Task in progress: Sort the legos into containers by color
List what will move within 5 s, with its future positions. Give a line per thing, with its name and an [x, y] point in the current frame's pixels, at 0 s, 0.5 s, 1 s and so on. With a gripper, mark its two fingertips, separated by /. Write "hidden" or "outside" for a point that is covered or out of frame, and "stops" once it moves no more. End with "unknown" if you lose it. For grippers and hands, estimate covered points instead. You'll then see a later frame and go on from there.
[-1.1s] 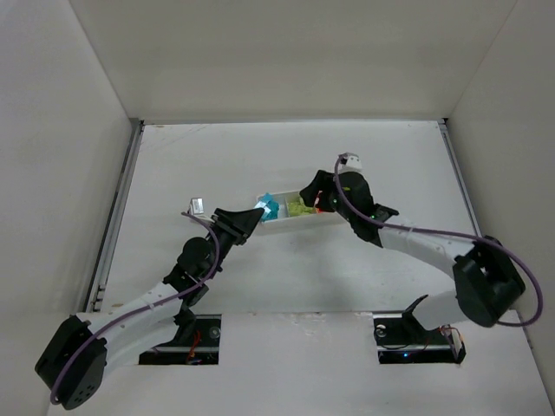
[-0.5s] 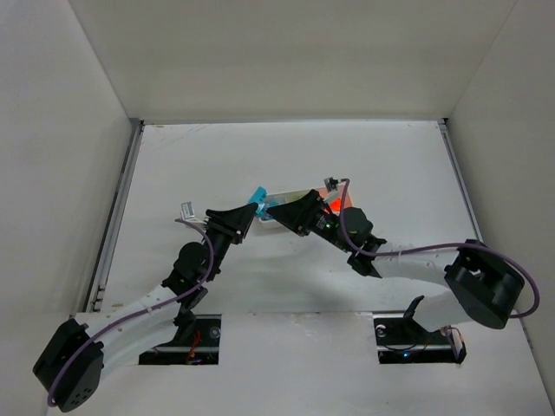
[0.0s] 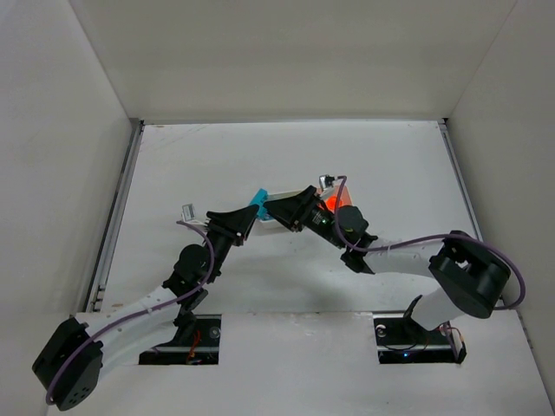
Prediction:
long teal lego brick: [258, 200] [259, 200] [260, 200] [262, 203] [265, 206] [264, 208] [252, 205] [248, 206] [252, 207] [267, 207] [283, 206]
small teal lego brick: [263, 211] [264, 211] [264, 212] [265, 214] [266, 216] [268, 218] [274, 209] [276, 207] [274, 211] hidden hidden
robot's left gripper: [256, 209]/[256, 204] [257, 209]/[257, 204] [256, 209]/[256, 203] [256, 209]/[257, 205] [256, 210]/[257, 205] [254, 210]/[255, 207] [235, 204]/[237, 199] [237, 208]/[241, 203] [239, 210]/[243, 206] [242, 210]/[246, 206] [272, 202]/[282, 201]
robot's right gripper: [264, 203]/[267, 209] [262, 205]/[264, 209] [263, 205]/[264, 208] [265, 208]/[266, 212] [268, 210]/[269, 214] [271, 214]/[271, 218] [284, 208]/[286, 211] [284, 189]/[291, 191] [278, 210]/[288, 210] [280, 205]/[295, 205] [313, 208]/[327, 209]

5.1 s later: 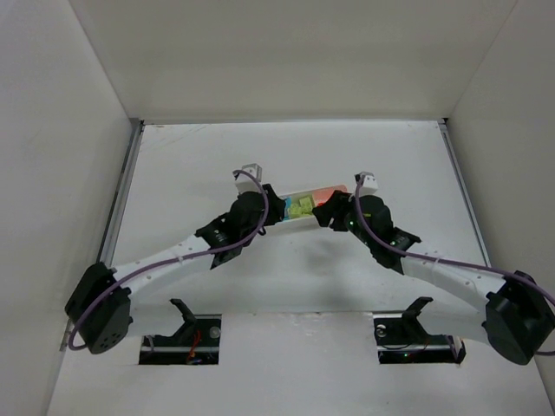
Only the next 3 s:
robot's left gripper: [273, 204]/[283, 202] [276, 202]/[287, 203] [273, 201]/[283, 202] [268, 199]/[286, 200] [244, 182]/[280, 179] [180, 241]/[208, 221] [181, 257]/[209, 237]
robot's right gripper: [314, 209]/[328, 210] [321, 214]/[334, 215] [320, 213]/[333, 214] [320, 215]/[334, 216] [341, 210]/[344, 211] [372, 201]/[388, 211] [378, 204]/[395, 217]

